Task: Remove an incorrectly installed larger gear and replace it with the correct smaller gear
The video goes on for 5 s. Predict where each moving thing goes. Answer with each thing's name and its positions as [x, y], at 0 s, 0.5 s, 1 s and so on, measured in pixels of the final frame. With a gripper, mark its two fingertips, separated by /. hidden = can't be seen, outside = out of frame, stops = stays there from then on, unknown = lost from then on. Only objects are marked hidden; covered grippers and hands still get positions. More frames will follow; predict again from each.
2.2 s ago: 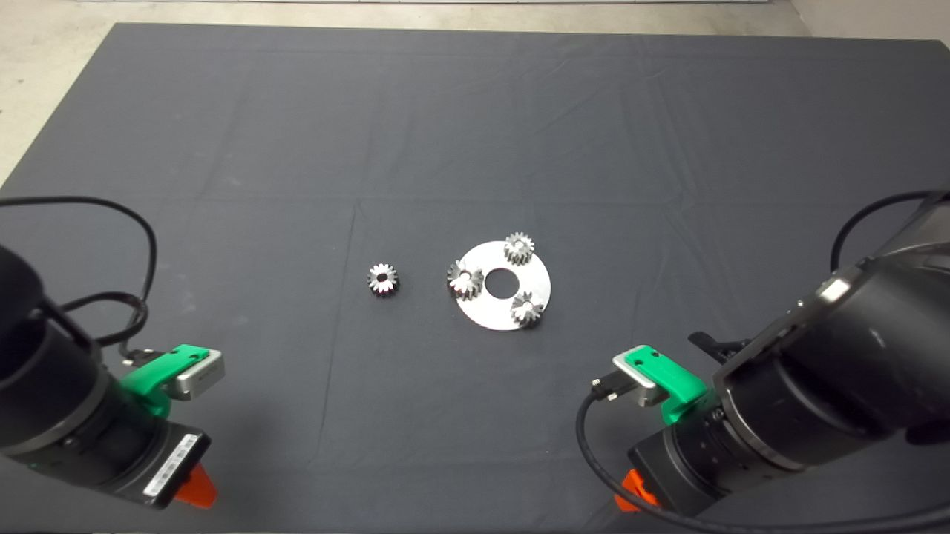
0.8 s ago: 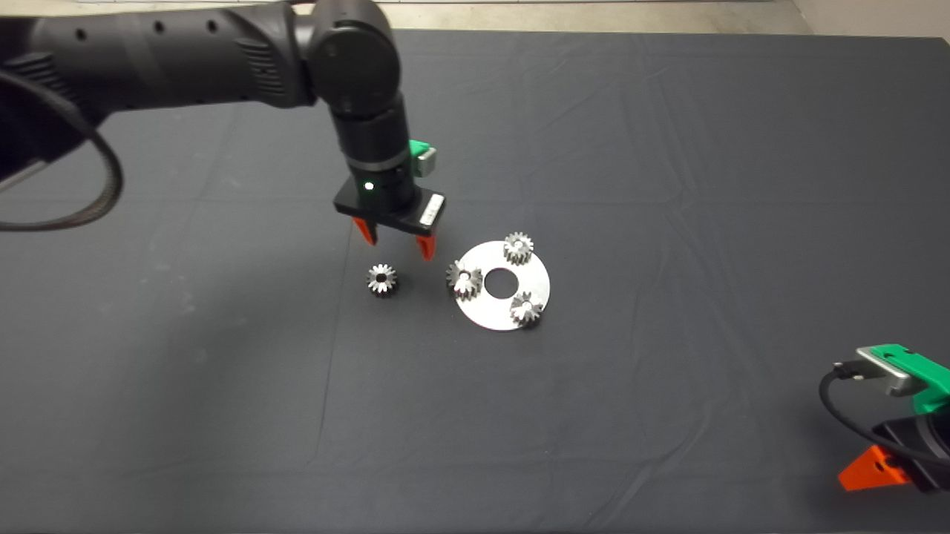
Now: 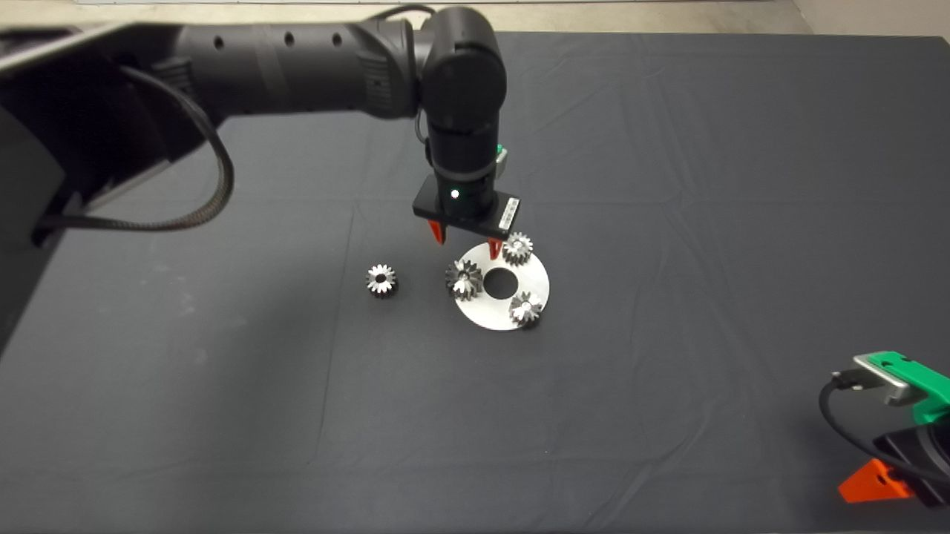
large silver gear: [465, 280] [465, 280] [465, 280] [465, 280] [465, 280] [462, 282] [449, 288] stops
round metal carrier plate with two gears: [502, 285] [502, 285] [502, 285] [502, 285] [502, 285] [501, 285] [486, 286] stops
left gripper: [442, 243]/[493, 258] [440, 252]/[489, 266] [437, 261]/[485, 274] [433, 268]/[482, 280] [434, 268]/[482, 280] [441, 271]/[481, 279] [419, 273]/[452, 277] [407, 274]/[438, 276] [428, 266]/[465, 271] [432, 254]/[478, 262] [414, 249]/[467, 258]
right gripper: [843, 497]/[851, 485] [839, 498]/[847, 486] [835, 499]/[843, 487] [831, 500]/[840, 488] [831, 500]/[840, 488] [829, 500]/[838, 488] [826, 500]/[835, 488] [823, 500]/[832, 488] [817, 498]/[826, 486] [811, 495]/[820, 483] [804, 489]/[813, 477]

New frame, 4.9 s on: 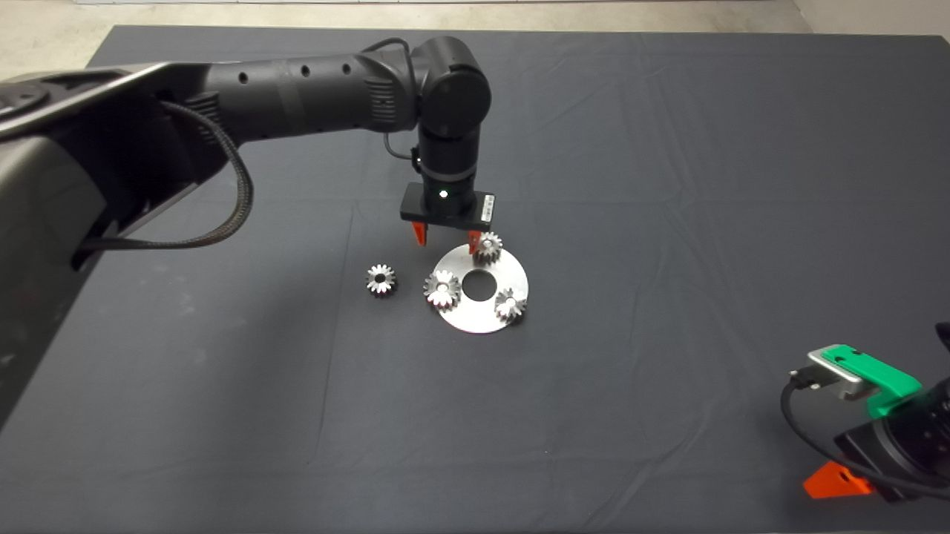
left gripper: [422, 245]/[473, 254] [392, 260]/[450, 269] [423, 277]/[485, 287] [416, 278]/[480, 287] [403, 276]/[468, 284] [400, 281]/[464, 288] [401, 288]/[467, 295] [404, 292]/[472, 300] [413, 285]/[479, 293] [403, 284]/[469, 291] [405, 289]/[465, 296]
right gripper: [807, 492]/[816, 481] [795, 480]/[804, 468] [789, 477]/[798, 465] [787, 476]/[796, 464] [785, 475]/[794, 463] [780, 473]/[789, 462] [777, 469]/[786, 457] [775, 464]/[783, 452] [773, 460]/[782, 449] [770, 454]/[779, 442] [766, 451]/[775, 439]

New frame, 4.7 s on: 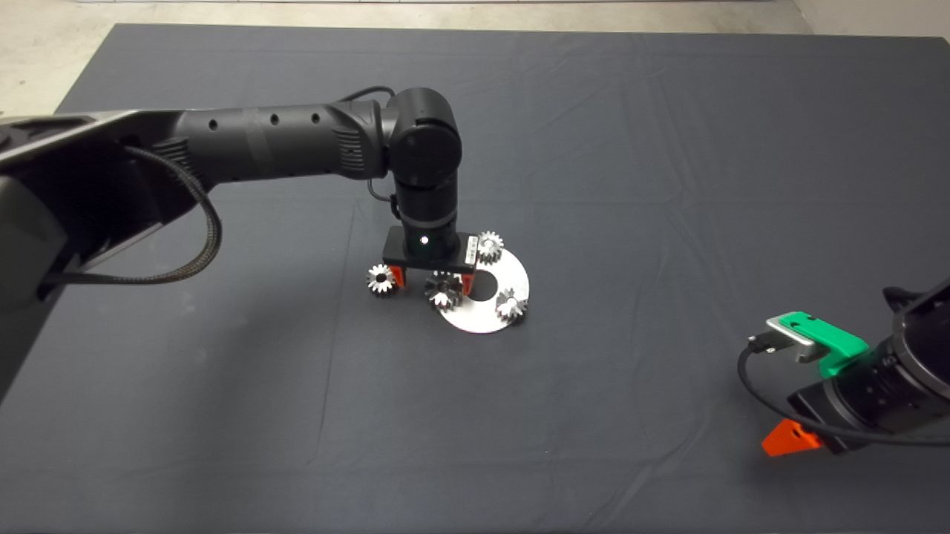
large silver gear: [442, 291] [442, 291] [442, 291] [442, 291] [442, 291] [442, 283] [436, 172] [439, 200] [433, 215] [417, 200] [405, 203]
left gripper: [401, 286]/[466, 294] [408, 291]/[464, 297] [415, 292]/[463, 298] [418, 292]/[462, 298] [420, 292]/[462, 298] [418, 283]/[462, 289] [414, 172]/[460, 179] [417, 201]/[461, 209] [412, 217]/[454, 223] [397, 200]/[436, 207] [386, 201]/[425, 209]
right gripper: [766, 451]/[775, 439] [766, 451]/[775, 439] [765, 450]/[774, 438] [763, 449]/[772, 438] [763, 449]/[772, 438] [758, 449]/[767, 437] [757, 444]/[766, 432] [751, 444]/[760, 432] [747, 445]/[756, 433] stops

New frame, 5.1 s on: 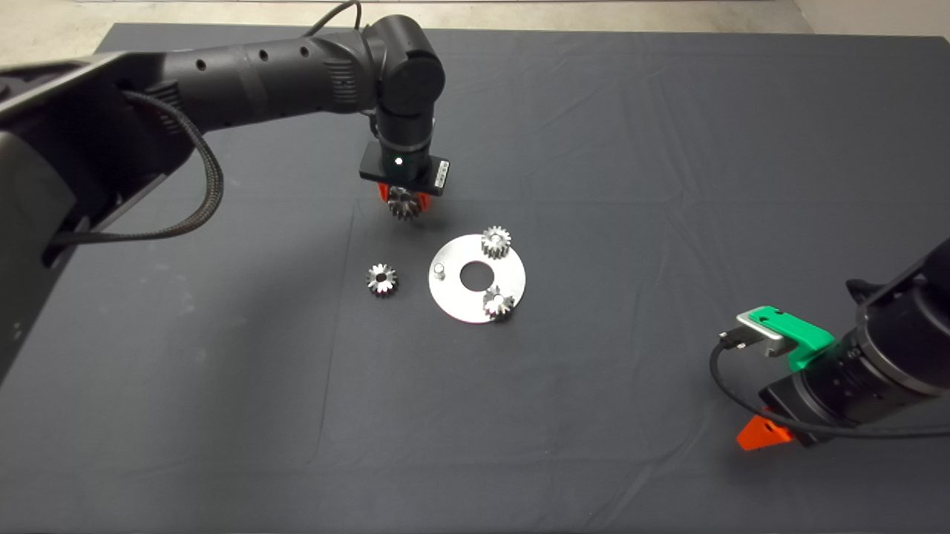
left gripper: [384, 202]/[423, 209] [377, 189]/[417, 200] [373, 200]/[422, 211] [364, 221]/[417, 231] [355, 242]/[412, 251] [346, 260]/[407, 269] [344, 265]/[404, 273] [346, 275]/[405, 283] stops
right gripper: [741, 445]/[750, 433] [738, 443]/[746, 431] [735, 441]/[744, 429] [724, 440]/[733, 428] [713, 439]/[722, 427] [704, 438]/[712, 426] stops

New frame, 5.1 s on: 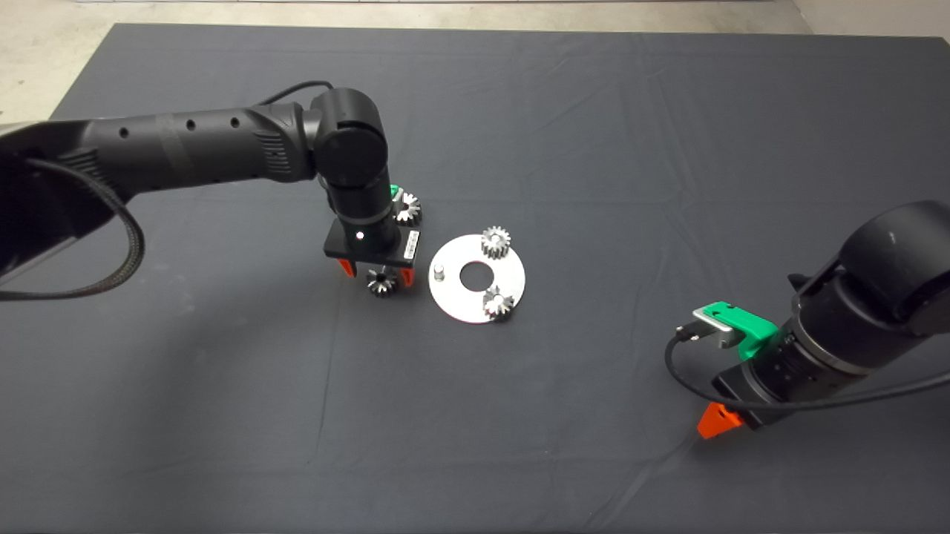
small silver gear: [382, 279] [382, 279] [380, 279] [379, 280] [378, 280] [380, 280] [382, 280] [397, 270] [417, 256] [435, 244] [442, 250]
left gripper: [352, 277]/[408, 286] [353, 277]/[404, 286] [357, 278]/[400, 285] [360, 279]/[398, 285] [361, 279]/[398, 285] [362, 278]/[399, 284] [363, 278]/[400, 284] [378, 266]/[415, 273] [397, 250]/[435, 259] [416, 236]/[453, 247] [422, 243]/[460, 252]
right gripper: [701, 435]/[710, 423] [700, 432]/[709, 420] [699, 430]/[708, 418] [699, 429]/[708, 417] [699, 427]/[708, 416] [697, 426]/[706, 414] [694, 425]/[703, 413] [688, 424]/[697, 412] [681, 423]/[691, 411] [674, 422]/[684, 410] [676, 417]/[686, 405]

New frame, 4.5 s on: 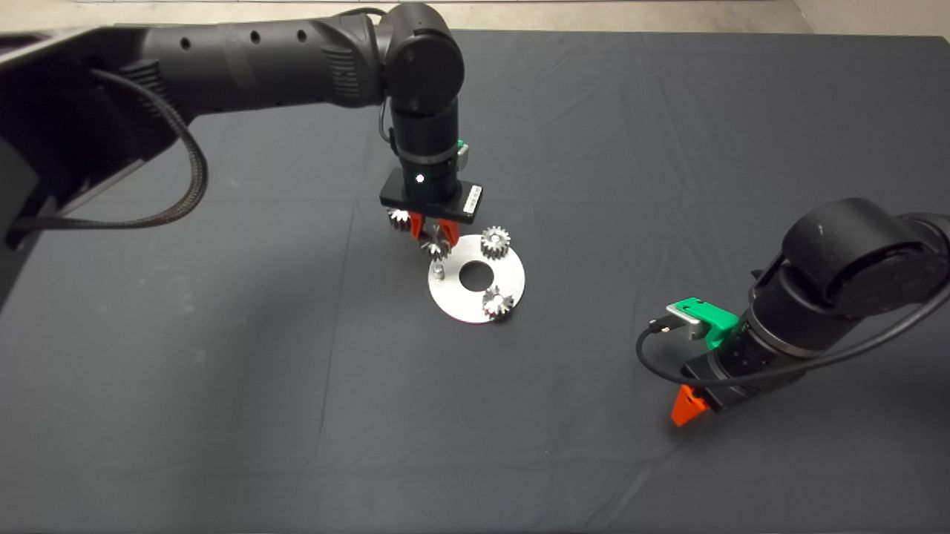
small silver gear: [435, 243] [441, 250] [448, 256] [449, 264] [434, 258] [441, 260] [439, 262] stops
left gripper: [416, 236]/[453, 246] [422, 242]/[459, 252] [428, 249]/[465, 258] [431, 256]/[468, 265] [415, 251]/[452, 260] [421, 252]/[459, 261] stops

